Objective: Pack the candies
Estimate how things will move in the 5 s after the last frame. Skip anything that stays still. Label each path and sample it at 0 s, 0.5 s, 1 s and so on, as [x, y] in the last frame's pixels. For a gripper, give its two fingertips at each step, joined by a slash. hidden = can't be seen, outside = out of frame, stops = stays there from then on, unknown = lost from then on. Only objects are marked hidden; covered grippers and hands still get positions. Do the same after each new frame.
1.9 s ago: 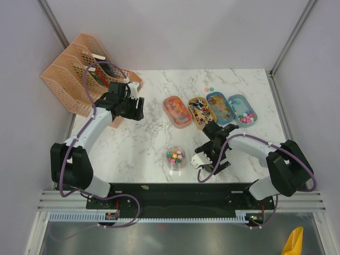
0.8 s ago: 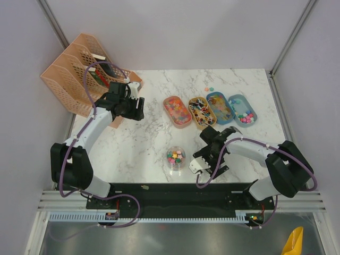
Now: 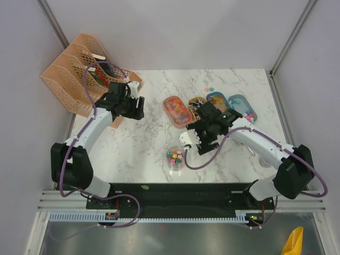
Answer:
robot's left gripper: [132, 112]/[143, 115] [118, 121]/[130, 121] [113, 124]/[125, 123] [114, 124]/[126, 123] [116, 125]/[127, 124] [117, 125]/[128, 125] [117, 126]/[128, 126] [117, 124]/[128, 124] [117, 125]/[128, 125] [117, 126]/[129, 126] [121, 129]/[133, 132]
robot's right gripper: [206, 147]/[198, 131] [186, 153]/[174, 138] [183, 162]/[171, 148] [180, 161]/[169, 148] [180, 161]/[169, 146] [179, 160]/[168, 145] [181, 164]/[171, 148] [177, 153]/[176, 153] [176, 158]/[176, 158] [174, 153]/[174, 153] [173, 153]/[173, 153]

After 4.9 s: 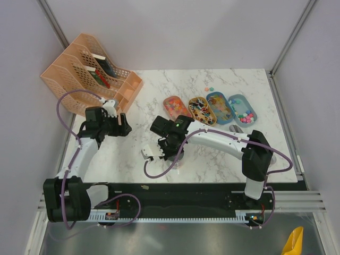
clear candy jar: [175, 158] [174, 157] [174, 157] [176, 158] [185, 158] [193, 156] [199, 155] stops
round silver lid: [174, 153] [174, 153] [174, 153] [176, 154] [186, 154] [193, 152] [200, 151] [202, 154] stops
robot's left gripper: [119, 127]/[131, 129] [145, 146]/[147, 162] [160, 159]/[157, 175] [169, 151]/[167, 166] [176, 155]/[175, 168] [189, 153]/[190, 166] [194, 151]/[196, 168] [203, 153]/[204, 168] stops
robot's right gripper: [173, 154]/[173, 154] [185, 127]/[189, 108] [195, 130]/[200, 112] [197, 130]/[200, 111] [202, 131]/[204, 113] [206, 133]/[208, 115] [213, 143]/[212, 124] [219, 149]/[214, 130] [216, 158]/[202, 143] [212, 160]/[198, 146] [211, 157]/[199, 143]

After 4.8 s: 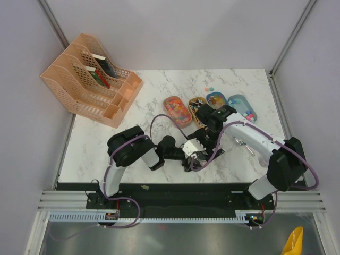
clear candy jar: [201, 157] [201, 156] [204, 156] [205, 156] [205, 155] [205, 155] [205, 155] [205, 155] [205, 154] [206, 152] [207, 151]
round silver lid: [202, 153] [202, 152] [205, 152] [205, 152] [205, 151] [205, 151] [205, 151] [205, 151] [206, 151] [207, 148] [208, 148]
robot's left gripper: [202, 151]/[203, 167] [202, 151]/[203, 166] [205, 151]/[205, 167] [206, 153]/[205, 168] [206, 150]/[206, 165] [206, 150]/[206, 165] [206, 150]/[206, 165] [206, 150]/[206, 165] [207, 150]/[207, 165] [207, 150]/[207, 165] [207, 147]/[208, 162]
robot's right gripper: [211, 158]/[198, 144] [211, 158]/[200, 143] [215, 160]/[205, 144] [223, 168]/[215, 150] [222, 162]/[218, 142] [215, 154]/[209, 137] [214, 156]/[206, 140] [215, 157]/[206, 141] [218, 159]/[210, 142] [224, 170]/[218, 152] [214, 163]/[209, 143]

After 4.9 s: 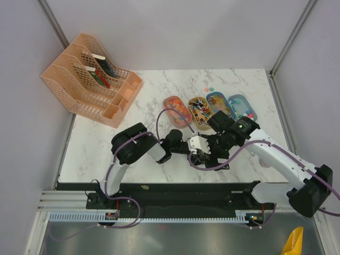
robot's left gripper: [207, 147]/[208, 162] [207, 147]/[208, 162] [207, 147]/[208, 162] [207, 147]/[208, 162] [207, 147]/[208, 162] [207, 147]/[208, 162] [207, 147]/[208, 162] [208, 146]/[209, 161] [203, 149]/[203, 164] [194, 149]/[196, 164] [182, 141]/[187, 154]
robot's right gripper: [214, 170]/[210, 151] [215, 159]/[208, 140] [213, 157]/[205, 140] [213, 156]/[205, 138] [212, 155]/[205, 139] [212, 156]/[207, 139] [210, 156]/[208, 140] [211, 155]/[210, 138] [214, 156]/[213, 138] [211, 153]/[214, 135] [207, 144]/[210, 126]

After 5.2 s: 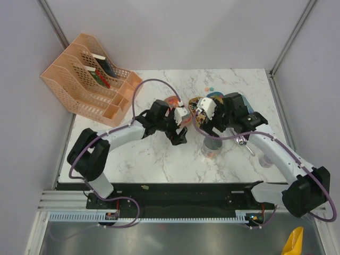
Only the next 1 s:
robot's left gripper: [179, 128]/[186, 141] [141, 82]/[156, 90] [114, 78]/[132, 83]
robot's right gripper: [207, 131]/[215, 114] [258, 91]/[278, 93] [258, 104]/[277, 105]

